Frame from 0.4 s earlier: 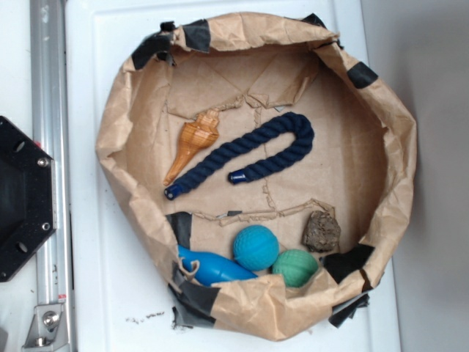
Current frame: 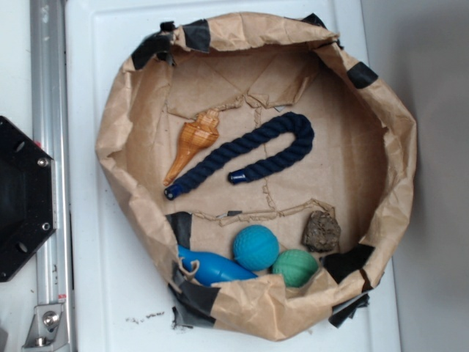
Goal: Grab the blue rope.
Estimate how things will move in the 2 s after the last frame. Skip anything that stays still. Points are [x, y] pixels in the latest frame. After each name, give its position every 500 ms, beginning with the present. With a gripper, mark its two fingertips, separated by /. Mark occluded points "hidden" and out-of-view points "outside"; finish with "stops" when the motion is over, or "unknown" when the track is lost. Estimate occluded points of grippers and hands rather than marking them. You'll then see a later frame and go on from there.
dark blue rope: [247, 152] [249, 152] [251, 152] [256, 149] [264, 144]
black robot gripper: outside outside [258, 187]/[256, 121] [267, 184]/[265, 120] [282, 178]/[280, 117]

